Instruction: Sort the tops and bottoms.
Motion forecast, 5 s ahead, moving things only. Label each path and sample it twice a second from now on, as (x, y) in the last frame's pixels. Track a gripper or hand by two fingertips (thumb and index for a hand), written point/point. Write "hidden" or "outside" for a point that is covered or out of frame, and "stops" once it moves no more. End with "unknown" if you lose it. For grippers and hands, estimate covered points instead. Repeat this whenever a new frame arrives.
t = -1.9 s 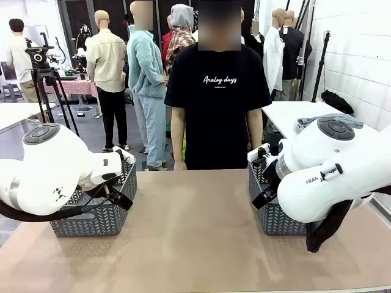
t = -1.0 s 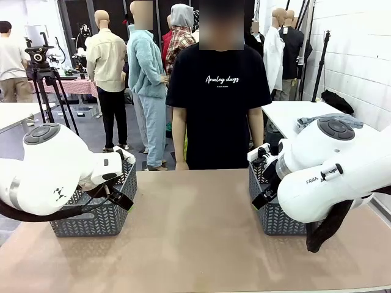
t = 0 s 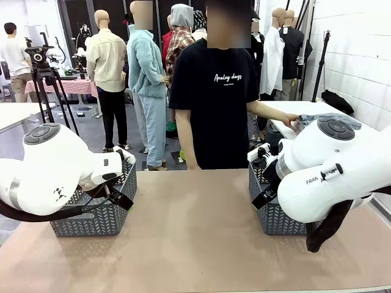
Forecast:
translucent white plastic basket: (326, 129) (289, 126) (253, 122) (217, 121) (190, 126) (185, 145) (191, 178) (195, 195) (197, 181) (244, 95) (297, 97)
dark blue denim shorts: hidden hidden hidden hidden hidden (189, 156) (192, 174) (196, 192) stops
stack of folded clothes with teal garment: (329, 124) (289, 120) (249, 116) (211, 115) (191, 122) (187, 152) (190, 187) (193, 204) stops
hand on the left: (201, 175)/(197, 183) (199, 155)/(200, 165) (196, 136)/(203, 148) (182, 124)/(192, 136) (164, 123)/(176, 135) (174, 121)/(179, 128) (184, 140)/(188, 145) (185, 159)/(185, 166) (183, 152)/(171, 166) (214, 105)/(220, 117) (236, 107)/(242, 119)
hand on the right: (299, 118)/(296, 130) (281, 111)/(281, 122) (263, 104)/(266, 115) (242, 102)/(245, 118) (223, 105)/(224, 123) (212, 134)/(210, 149) (216, 164)/(215, 181) (221, 170)/(227, 188) (217, 156)/(231, 173) (248, 104)/(257, 104) (285, 87)/(293, 91)
robot's left gripper: (130, 210)/(111, 198) (128, 204)/(109, 192) (128, 200)/(109, 188) (128, 200)/(109, 187) (128, 200)/(109, 187) (128, 199)/(109, 186) (118, 166)/(97, 152) (109, 147)/(86, 133) (108, 152)/(85, 138) stops
robot's right gripper: (274, 193)/(255, 207) (274, 186)/(255, 199) (275, 179)/(255, 193) (275, 179)/(255, 193) (275, 179)/(255, 193) (276, 176)/(256, 190) (289, 149)/(267, 161) (302, 136)/(277, 147) (306, 138)/(282, 146) stops

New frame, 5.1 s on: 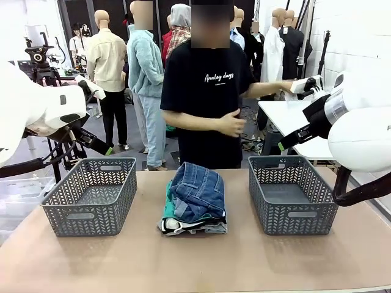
translucent white plastic basket: (307, 101) (319, 124) stops
hand on the left: (239, 110)/(246, 121) (203, 164)/(197, 170) (180, 170)/(176, 178) (184, 170)/(180, 179) (182, 169)/(178, 178) (180, 169)/(176, 177) (178, 167)/(174, 176) (176, 166)/(174, 174) (169, 168)/(166, 177) (165, 172)/(162, 180) (164, 172)/(161, 180)
hand on the right: (293, 85)/(301, 92) (309, 121)/(318, 124) (284, 137)/(290, 140) (251, 157)/(255, 161) (247, 164)/(251, 173) (243, 167)/(246, 175) (240, 168)/(243, 176) (238, 168)/(241, 177) (234, 169)/(237, 178) (230, 169)/(233, 178) (230, 169)/(233, 178)
robot's left gripper: (108, 152)/(86, 138) (108, 152)/(86, 138) (108, 152)/(86, 138) (108, 152)/(86, 138) (108, 152)/(86, 138) (108, 152)/(86, 138) (133, 155)/(112, 141) (166, 164)/(148, 153) (167, 163)/(148, 152) (185, 166)/(166, 155) (197, 174)/(176, 168)

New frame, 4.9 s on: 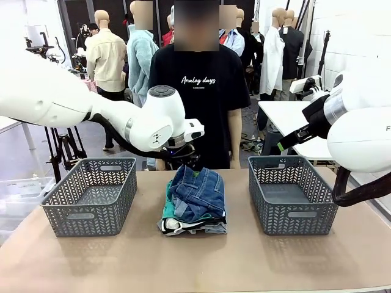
dark blue denim shorts: (197, 192) (197, 193) (197, 194) (197, 194) (197, 194) (195, 184) (192, 175) (190, 165) (214, 165) (218, 167) (218, 167)
hand on the left: (164, 172)/(161, 180) (163, 172)/(160, 180) (162, 172)/(159, 180) (162, 172)/(159, 180) (162, 172)/(159, 180) (163, 172)/(160, 180) (163, 172)/(160, 180) (164, 172)/(161, 180) (169, 171)/(166, 180) (176, 170)/(172, 179) (180, 170)/(176, 179)
hand on the right: (230, 169)/(233, 178) (229, 169)/(232, 178) (229, 169)/(232, 178) (229, 169)/(232, 178) (229, 169)/(232, 178) (229, 169)/(232, 178) (229, 169)/(232, 178) (229, 169)/(232, 178) (235, 169)/(238, 178) (241, 169)/(244, 178) (245, 169)/(249, 178)
robot's left gripper: (196, 175)/(175, 169) (203, 175)/(181, 171) (200, 183)/(181, 180) (195, 182)/(187, 181) (191, 181)/(190, 181) (192, 181)/(191, 180) (199, 142)/(198, 142) (208, 119)/(207, 118) (215, 102)/(214, 101) (215, 107)/(214, 107) (215, 107)/(214, 107)

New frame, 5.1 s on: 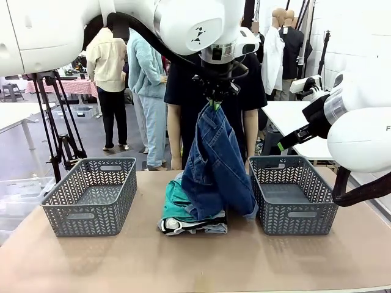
dark blue denim shorts: (218, 167) (218, 167) (218, 167) (218, 167) (218, 167) (218, 167) (218, 167) (218, 167) (219, 163) (224, 142) (232, 126)
hand on the right: (246, 169)/(249, 178) (250, 167)/(253, 176) (253, 165)/(257, 174) (295, 126)/(302, 133) (295, 103)/(294, 115) (286, 110)/(289, 124) (283, 112)/(287, 128) (278, 113)/(282, 128) (278, 112)/(281, 128) (280, 110)/(283, 126) (283, 108)/(287, 123)
robot's left gripper: (215, 107)/(214, 107) (215, 107)/(214, 107) (215, 107)/(214, 107) (215, 107)/(214, 107) (215, 107)/(214, 107) (215, 107)/(214, 107) (215, 107)/(214, 107) (215, 107)/(214, 107) (215, 107)/(214, 106) (222, 83)/(220, 83) (249, 65)/(247, 64)
robot's right gripper: (305, 137)/(281, 147) (305, 137)/(281, 147) (305, 137)/(281, 147) (305, 137)/(281, 147) (305, 137)/(281, 147) (305, 137)/(281, 147) (305, 137)/(281, 147) (335, 129)/(308, 138) (377, 128)/(345, 134) stops

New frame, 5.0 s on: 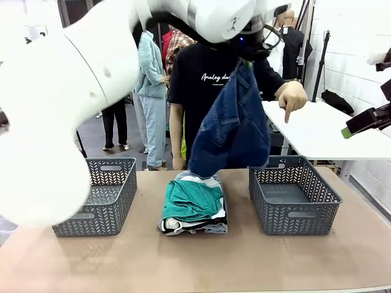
dark blue denim shorts: (232, 126) (255, 134) (257, 136) (271, 125) (286, 116) (291, 122) (287, 132) (273, 153) (274, 161) (276, 172) (279, 182)
hand on the right: (283, 108)/(287, 123) (287, 110)/(290, 125) (287, 111)/(289, 126) (285, 113)/(287, 127) (280, 118)/(282, 132) (267, 138)/(270, 150) (254, 159)/(258, 169) (253, 165)/(257, 174) stops
robot's left gripper: (249, 65)/(247, 64) (274, 69)/(273, 69) (270, 72)/(269, 71) (290, 59)/(289, 59) (304, 36)/(303, 36) (316, 31)/(314, 31) (286, 61)/(285, 61) (280, 101)/(279, 100) (300, 122)/(299, 122) (300, 129)/(299, 129) (290, 177)/(289, 177)

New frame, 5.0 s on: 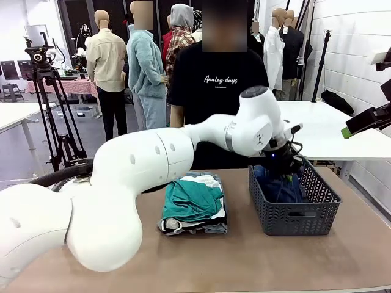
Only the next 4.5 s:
hand on the left: (185, 169)/(181, 177) (185, 169)/(181, 177) (185, 169)/(181, 177) (185, 169)/(181, 177) (185, 169)/(181, 177) (183, 169)/(179, 177) (180, 170)/(176, 178) (176, 171)/(172, 179) (172, 172)/(168, 180) (169, 172)/(164, 180)
hand on the right: (253, 166)/(257, 175) (253, 166)/(256, 175) (252, 166)/(256, 175) (252, 166)/(256, 175) (251, 166)/(255, 175) (248, 167)/(252, 176) (243, 168)/(246, 177) (239, 169)/(242, 177) (236, 169)/(239, 177) (233, 169)/(236, 178)
robot's left gripper: (290, 177)/(289, 177) (299, 183)/(298, 183) (300, 181)/(294, 181) (304, 174)/(285, 175) (308, 171)/(280, 172) (308, 171)/(280, 173) (287, 154)/(258, 151) (264, 145)/(229, 140) (265, 145)/(229, 141) (236, 136)/(202, 132)

